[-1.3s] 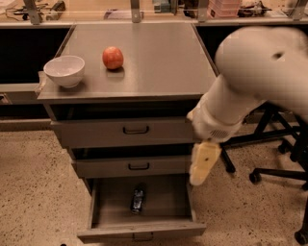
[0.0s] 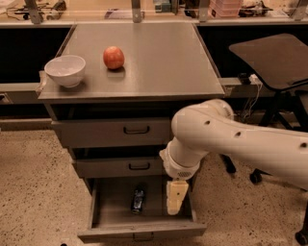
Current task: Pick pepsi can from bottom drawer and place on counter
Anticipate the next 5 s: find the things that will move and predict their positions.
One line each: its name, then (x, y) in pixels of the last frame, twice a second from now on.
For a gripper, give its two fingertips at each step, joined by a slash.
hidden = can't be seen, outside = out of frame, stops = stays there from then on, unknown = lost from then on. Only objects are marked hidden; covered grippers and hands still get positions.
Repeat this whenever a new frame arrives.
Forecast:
robot gripper: (172, 213)/(160, 153) (158, 218)/(151, 167) (154, 217)/(150, 169) (153, 215)/(150, 169) (153, 215)/(152, 173) (153, 218)/(155, 179) (148, 220)/(152, 183) (141, 218)/(146, 182) (136, 215)/(141, 181) (134, 212)/(140, 184) (133, 211)/(139, 185)

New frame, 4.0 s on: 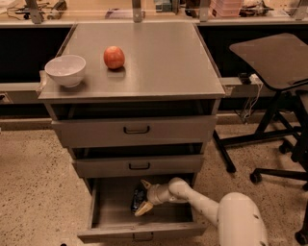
blue pepsi can: (138, 200) (138, 200) (138, 199) (137, 196) (142, 195) (143, 203) (145, 207) (154, 201) (166, 188) (172, 177) (168, 166)
robot gripper: (136, 215)/(141, 181) (134, 212)/(140, 184) (133, 211)/(139, 185) (133, 208)/(138, 183) (138, 208)/(142, 180) (141, 217)/(142, 187) (143, 223)/(145, 190) (152, 217)/(154, 183) (164, 205)/(166, 170) (171, 195)/(172, 159) (168, 184)/(167, 145)

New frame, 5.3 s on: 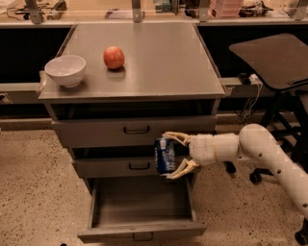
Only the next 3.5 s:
blue pepsi can: (165, 157) (165, 137) (166, 117) (164, 93) (162, 73) (162, 65) (160, 64) (164, 66)
robot gripper: (167, 177)/(163, 135) (167, 157)/(163, 114) (167, 138)/(163, 92) (162, 111)/(164, 70) (157, 87)/(167, 52) (151, 74)/(169, 47) (147, 69)/(169, 48) (147, 71)/(177, 45)

